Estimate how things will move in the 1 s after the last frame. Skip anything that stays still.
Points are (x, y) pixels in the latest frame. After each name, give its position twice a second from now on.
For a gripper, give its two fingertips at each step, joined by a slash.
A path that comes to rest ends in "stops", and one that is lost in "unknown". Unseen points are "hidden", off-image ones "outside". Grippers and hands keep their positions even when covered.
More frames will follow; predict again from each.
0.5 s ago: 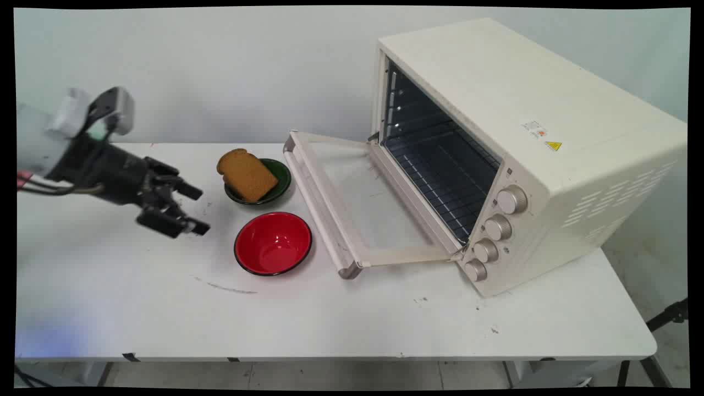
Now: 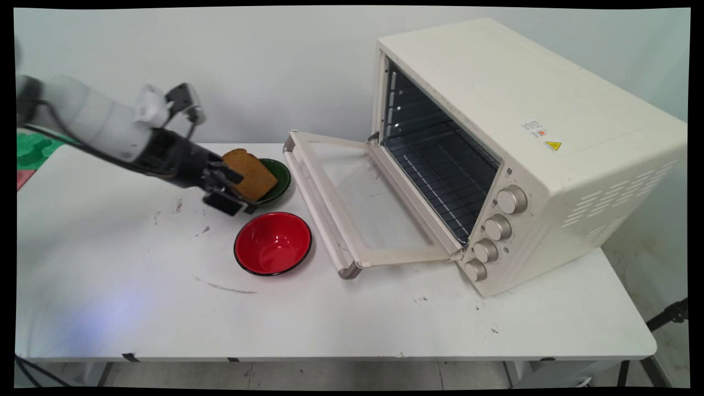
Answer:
robot gripper: (242, 179)/(254, 209) (276, 186)/(285, 207) (295, 183)/(301, 194)

